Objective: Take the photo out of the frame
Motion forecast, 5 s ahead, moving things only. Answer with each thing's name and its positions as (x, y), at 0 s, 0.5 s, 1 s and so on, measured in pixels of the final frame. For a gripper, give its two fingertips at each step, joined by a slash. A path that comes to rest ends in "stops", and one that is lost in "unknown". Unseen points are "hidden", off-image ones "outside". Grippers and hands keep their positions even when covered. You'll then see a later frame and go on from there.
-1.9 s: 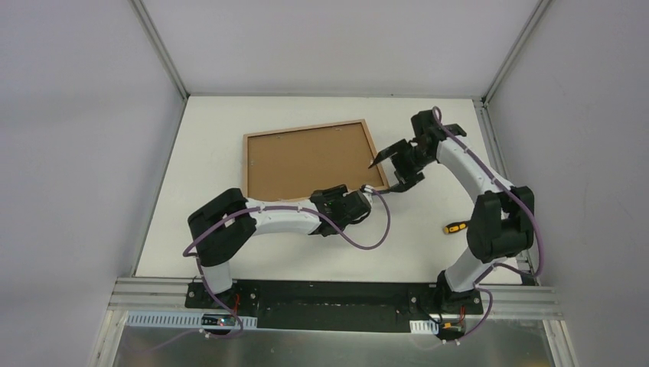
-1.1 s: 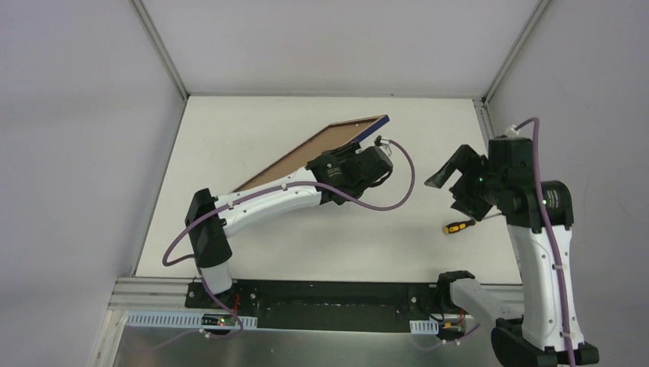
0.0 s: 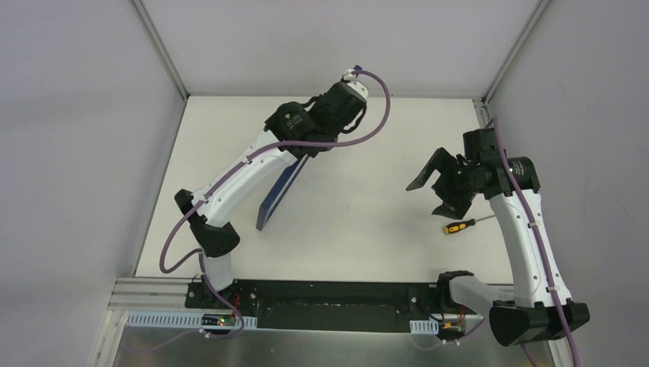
blue picture frame: (302, 150) (276, 154) (264, 149) (268, 161) (271, 171) (292, 159) (333, 149) (377, 148) (401, 149) stops
colour photo print: hidden (276, 156) (266, 151) (269, 163) (273, 175) (273, 179) stops
robot's left gripper: (311, 123)/(317, 128) (272, 116)/(279, 117) (234, 115)/(241, 114) (216, 150)/(222, 146) (223, 188)/(228, 183) (230, 163)/(235, 158) (293, 160)/(299, 155) (348, 156)/(353, 151) (354, 158)/(365, 150) (330, 160)/(353, 149) (280, 203)/(307, 195)
robot's right gripper: (409, 188)/(434, 210) (403, 185)/(428, 208) (389, 187)/(416, 206) (384, 186)/(411, 205) (379, 190)/(407, 207) (378, 194)/(406, 211) (403, 187)/(432, 205) (437, 216)/(464, 239) (444, 224)/(467, 247) (414, 232)/(442, 252) (373, 214)/(397, 230)

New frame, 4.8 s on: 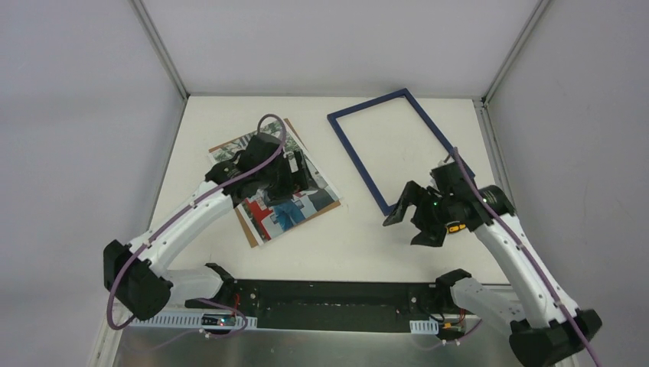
robot's left gripper: (292, 194)/(317, 185) (281, 190)/(307, 183) (273, 189)/(295, 180) (272, 199)/(292, 188) stops
robot's right gripper: (385, 223)/(411, 241) (359, 198)/(370, 206) (351, 198)/(356, 201) (349, 199)/(352, 200) (346, 197)/(349, 198) (347, 197)/(350, 198) (351, 198)/(353, 199) (345, 198)/(347, 198) stops

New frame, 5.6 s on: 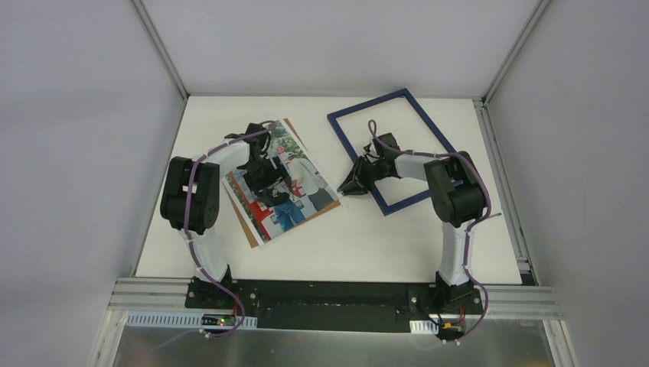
colour photo print: (274, 180) (274, 180) (274, 180) (275, 180) (276, 179) (283, 182) (294, 181) (318, 169) (332, 149) (318, 139) (304, 132)
robot's left gripper: (273, 203)/(292, 190) (274, 204)/(293, 191) (274, 204)/(293, 192) (273, 204)/(293, 192) (270, 200)/(291, 186) (252, 196)/(272, 180) (255, 200)/(273, 182) (260, 199)/(276, 180) (261, 192)/(277, 173) (257, 172)/(273, 152) (232, 153)/(251, 134)
robot's right gripper: (338, 190)/(341, 194) (333, 186)/(335, 189) (331, 191)/(333, 193) (331, 196)/(332, 197) (332, 195)/(332, 195) (335, 193)/(335, 193) (343, 186)/(343, 186) (363, 170)/(363, 170) (390, 142)/(390, 142) (353, 133)/(353, 133) (294, 87)/(294, 87)

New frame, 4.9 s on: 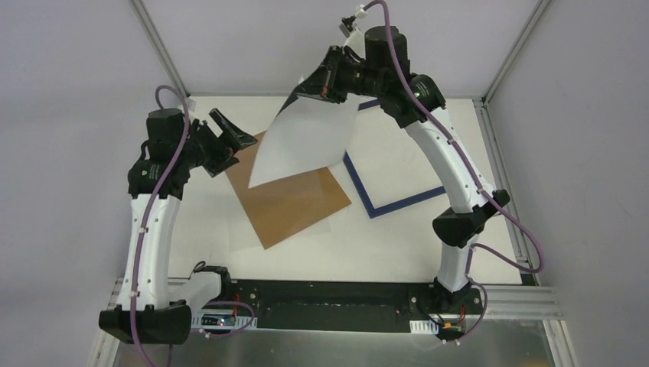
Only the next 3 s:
colour photo print: (306, 130) (288, 147) (277, 164) (272, 176) (275, 182) stops
robot's left gripper: (236, 157)/(255, 138) (205, 145)/(230, 131) (215, 159)/(238, 145) (221, 171)/(242, 156) (227, 188)/(245, 173) (232, 216)/(249, 201) (223, 226)/(240, 218)
robot's right gripper: (296, 90)/(296, 90) (303, 112)/(303, 112) (326, 173)/(326, 173) (327, 193)/(327, 193) (327, 190)/(337, 199) (347, 193)/(374, 205) (440, 228)/(458, 242)

